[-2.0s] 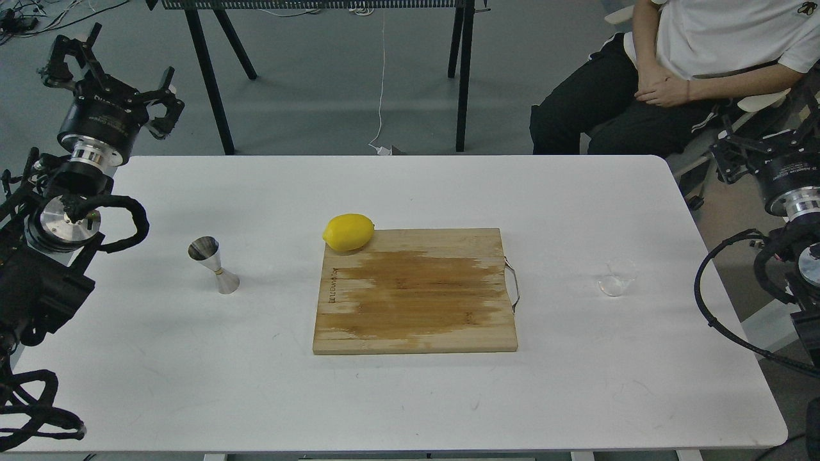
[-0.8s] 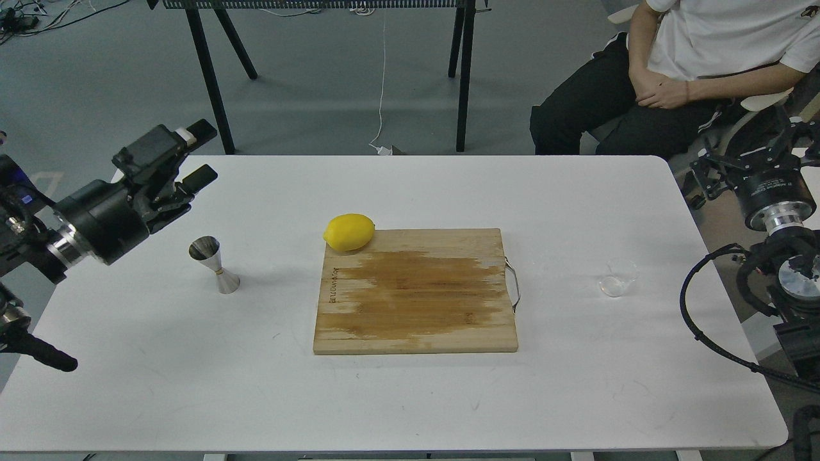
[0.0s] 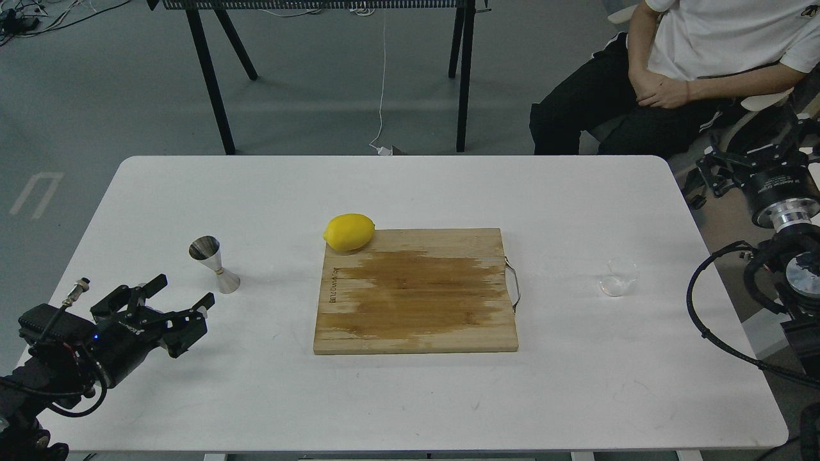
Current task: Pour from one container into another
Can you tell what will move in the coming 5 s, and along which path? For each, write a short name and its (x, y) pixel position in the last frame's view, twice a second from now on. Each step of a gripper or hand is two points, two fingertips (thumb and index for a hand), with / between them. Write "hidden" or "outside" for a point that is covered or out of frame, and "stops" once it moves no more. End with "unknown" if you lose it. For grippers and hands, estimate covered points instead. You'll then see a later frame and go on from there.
steel jigger: (214, 264) (214, 264) (214, 264) (213, 263) (219, 244) (301, 188) (375, 219) (415, 242) (423, 256) (417, 256) (414, 257)
robot's left gripper: (213, 297)/(169, 279) (217, 280)/(180, 267) (229, 269)/(202, 261) (228, 269)/(218, 265) (227, 248)/(224, 247) (322, 192)/(319, 190) (417, 233)/(415, 230) (420, 254)/(418, 251) (433, 269)/(426, 261) (434, 268)/(415, 250) (421, 269)/(394, 243)
robot's right gripper: (787, 104)/(716, 129) (788, 95)/(716, 121) (792, 83)/(719, 109) (797, 84)/(724, 111) (803, 86)/(730, 113) (812, 100)/(738, 127) outside/(747, 129) (819, 103)/(745, 130) stops

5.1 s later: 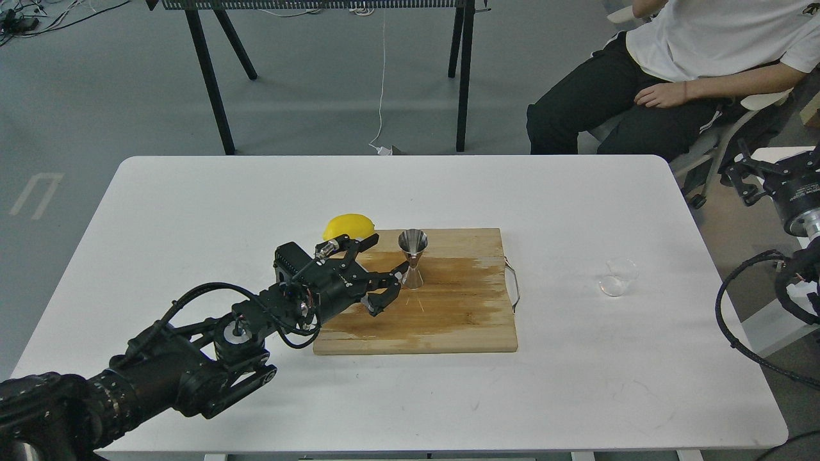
small clear glass cup: (616, 278) (616, 278) (616, 278) (616, 278) (615, 278) (613, 278) (612, 278) (613, 278) (614, 278) (613, 276) (601, 256)
hand on the left: outside outside (674, 53)/(677, 58) (646, 84)/(644, 94) (644, 88)/(639, 98) (642, 89)/(638, 100) (643, 90)/(639, 100) (643, 91)/(639, 101) (649, 83)/(647, 91) (679, 49)/(687, 47) (694, 34)/(703, 35)
hand on the right: (651, 87)/(635, 96) (651, 87)/(635, 97) (653, 86)/(639, 97) (653, 87)/(641, 97) (652, 87)/(642, 96) (652, 88)/(642, 96) (653, 89)/(643, 98) (652, 88)/(642, 96) (658, 85)/(648, 91) (683, 61)/(669, 63) (692, 53)/(677, 54)
robot's left gripper: (412, 268)/(383, 241) (350, 192)/(312, 183) (219, 53)/(238, 98) (127, 62)/(186, 107) (125, 69)/(184, 112) (125, 68)/(185, 111) (126, 69)/(186, 112) (127, 70)/(187, 112) (126, 69)/(186, 112) (120, 71)/(180, 113) (114, 68)/(175, 110)
robot's right gripper: outside/(747, 136) outside/(761, 140) outside/(779, 168) (787, 181)/(716, 196) (711, 235)/(653, 252) (647, 268)/(597, 277) (632, 289)/(584, 293) (640, 278)/(593, 282) (638, 268)/(596, 271) (619, 269)/(596, 270) (610, 261)/(594, 262)

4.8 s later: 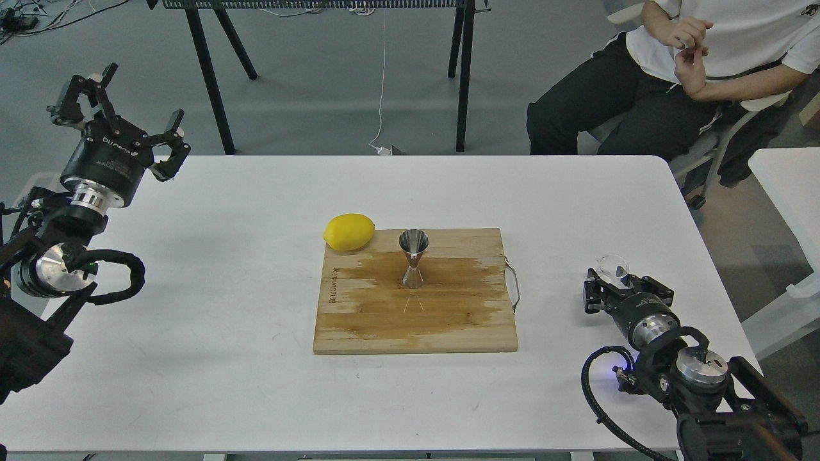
small clear glass cup: (611, 274) (577, 215) (504, 172) (467, 192) (441, 212) (434, 215) (433, 213) (432, 211) (425, 215) stops
hand on the left: (698, 31)/(711, 26) (683, 41)/(685, 55) (666, 64)/(660, 77) (678, 48)/(683, 60) (677, 49)/(681, 61) (662, 66)/(659, 79) (647, 88)/(639, 101) (633, 109)/(620, 122) stops
hand on the right: (698, 50)/(683, 49) (677, 61)/(664, 67) (660, 82)/(650, 87) (674, 65)/(662, 71) (673, 68)/(660, 73) (668, 73)/(656, 79) (664, 76)/(653, 83) stops
robot's right gripper: (617, 268)/(599, 269) (581, 213)/(565, 218) (507, 159)/(493, 172) (469, 176)/(459, 192) (444, 192)/(436, 209) (438, 197)/(433, 214) (437, 198)/(433, 215) (431, 190)/(429, 206) (422, 196)/(424, 211) stops

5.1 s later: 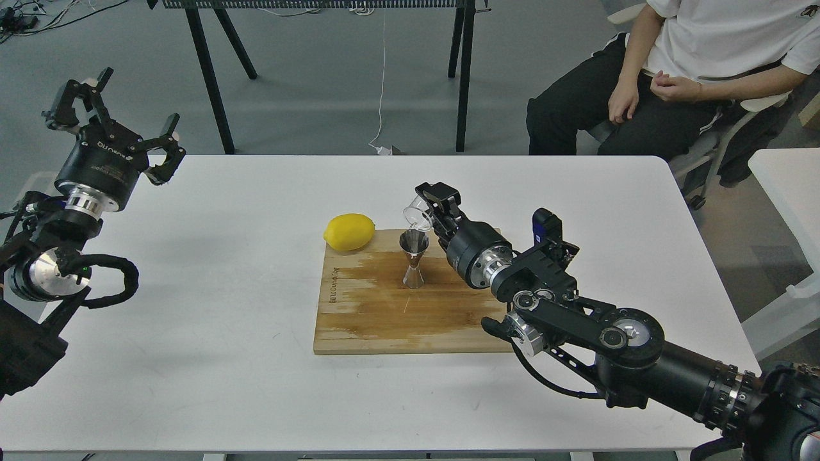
small clear glass cup: (420, 213) (418, 219) (417, 215) (417, 208) (432, 203) (476, 197) (520, 191) (578, 221) (617, 263) (624, 271) (624, 271)
hand on the left: (633, 109)/(620, 122) (633, 110)/(619, 123) (633, 112)/(619, 124) (633, 113)/(619, 126) (632, 113)/(617, 126) (637, 107)/(626, 119) (641, 100)/(634, 112) stops
hand on the right: (660, 76)/(651, 83) (659, 77)/(651, 84) (660, 77)/(652, 85) (658, 76)/(650, 84) (656, 79)/(647, 84) (655, 85)/(645, 92) (654, 91)/(644, 101) stops
robot's right gripper: (420, 191)/(424, 205) (416, 197)/(421, 210) (415, 198)/(421, 209) (406, 196)/(414, 206) (416, 192)/(424, 201) (422, 193)/(430, 202) (496, 163)/(490, 179) (602, 213)/(585, 220) (634, 262)/(618, 264) (633, 267)/(603, 270) (635, 263)/(603, 265)

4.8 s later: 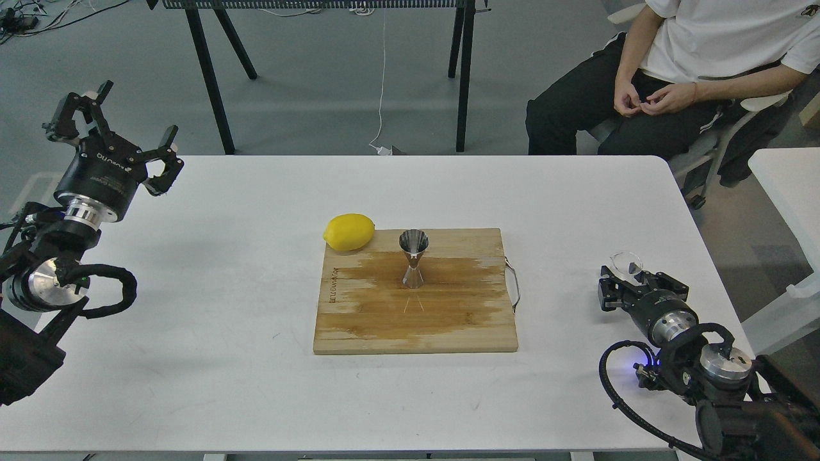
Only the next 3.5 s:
robot's right gripper: (642, 265)/(601, 269) (628, 262)/(602, 265) (632, 266)/(594, 269) (630, 260)/(593, 264) (630, 261)/(593, 265) (631, 262)/(590, 266) (634, 259)/(588, 264) (694, 130)/(635, 149)

